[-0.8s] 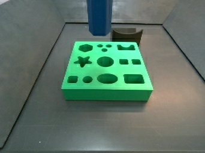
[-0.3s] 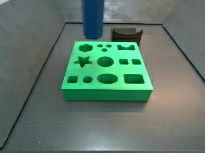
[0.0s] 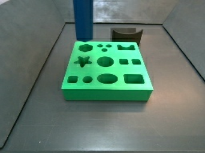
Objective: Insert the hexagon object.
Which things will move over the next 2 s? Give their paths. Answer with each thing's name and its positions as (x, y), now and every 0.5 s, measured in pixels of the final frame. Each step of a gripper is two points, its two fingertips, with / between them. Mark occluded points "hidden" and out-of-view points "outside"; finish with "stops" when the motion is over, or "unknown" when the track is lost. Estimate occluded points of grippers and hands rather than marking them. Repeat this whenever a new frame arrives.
blue hexagonal peg: (83, 17) (82, 21) (83, 25) (83, 25) (85, 29)
gripper: outside (87, 8)/(75, 6) (88, 15)/(77, 13) (89, 15)/(78, 13) (91, 20)/(80, 17)

